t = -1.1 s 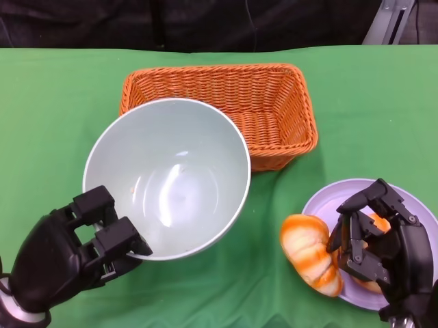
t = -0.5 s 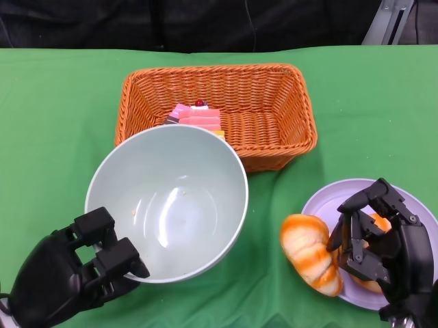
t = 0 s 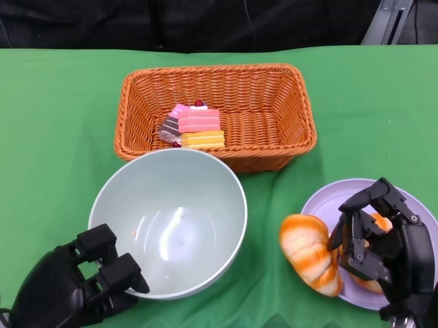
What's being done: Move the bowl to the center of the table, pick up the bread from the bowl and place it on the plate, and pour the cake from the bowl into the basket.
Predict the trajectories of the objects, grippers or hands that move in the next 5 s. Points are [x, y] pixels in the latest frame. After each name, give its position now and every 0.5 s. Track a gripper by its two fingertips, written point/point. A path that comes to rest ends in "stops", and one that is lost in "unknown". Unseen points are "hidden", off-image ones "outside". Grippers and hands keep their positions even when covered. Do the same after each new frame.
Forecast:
pale blue-green bowl: [168, 224] [158, 225] [160, 222] [170, 216] [169, 220] [170, 230] [172, 233] stops
left black robot gripper: [139, 297]/[146, 290] [136, 301]/[144, 296] [140, 300]/[155, 287] [147, 293]/[172, 262] [142, 294]/[166, 256] [135, 303]/[158, 241] [131, 304]/[145, 217] [131, 293]/[137, 197] [138, 243]/[149, 187] [114, 209]/[128, 220] [115, 213]/[126, 224]
right black robot gripper: [352, 213]/[339, 210] [352, 213]/[339, 210] [351, 213]/[339, 210] [351, 213]/[338, 210] [351, 213]/[339, 210] [352, 213]/[339, 210] [351, 213]/[339, 210] [351, 214]/[338, 211] [350, 214]/[338, 210] [359, 208]/[348, 203] [372, 201]/[358, 198]

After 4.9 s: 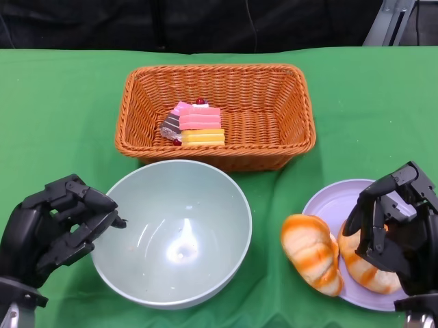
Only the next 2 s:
pale blue-green bowl: [171, 235] [179, 236] [188, 237] stops
left black robot gripper: [115, 214]/[125, 224] [116, 211]/[127, 225] [118, 208]/[128, 226] [116, 201]/[127, 226] [121, 201]/[131, 227]
right black robot gripper: [373, 200]/[359, 196] [366, 207]/[353, 204] [360, 215]/[346, 211] [356, 218]/[342, 215] [353, 217]/[339, 214]

